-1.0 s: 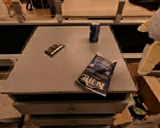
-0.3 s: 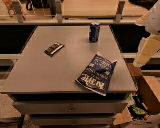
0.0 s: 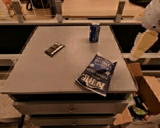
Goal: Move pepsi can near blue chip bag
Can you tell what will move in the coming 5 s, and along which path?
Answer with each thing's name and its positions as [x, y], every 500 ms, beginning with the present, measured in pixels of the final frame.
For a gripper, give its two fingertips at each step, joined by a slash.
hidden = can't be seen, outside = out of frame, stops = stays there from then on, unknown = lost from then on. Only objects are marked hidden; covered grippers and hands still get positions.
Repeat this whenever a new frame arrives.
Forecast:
robot gripper: [132, 59]/[134, 19] [126, 51]/[131, 16] [121, 45]/[130, 14] [112, 40]/[124, 14] [107, 39]/[120, 14] [104, 38]/[117, 15] [96, 37]/[111, 16] [91, 37]/[106, 19] [88, 39]/[101, 23] [87, 36]/[94, 27] [88, 34]/[92, 27]

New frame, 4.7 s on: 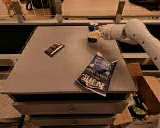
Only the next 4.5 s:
blue pepsi can: [93, 32] [93, 30] [93, 30] [93, 30] [94, 31] [91, 38] [88, 44] [86, 49] [85, 53] [84, 54]
robot gripper: [88, 35]/[92, 28] [88, 33]/[92, 26] [89, 33]/[92, 25] [89, 34]/[92, 25] [89, 35]/[92, 25] [86, 42]/[90, 32] [84, 48]/[88, 38] [83, 54]/[86, 43] [81, 58]/[85, 46] [81, 62]/[85, 45]

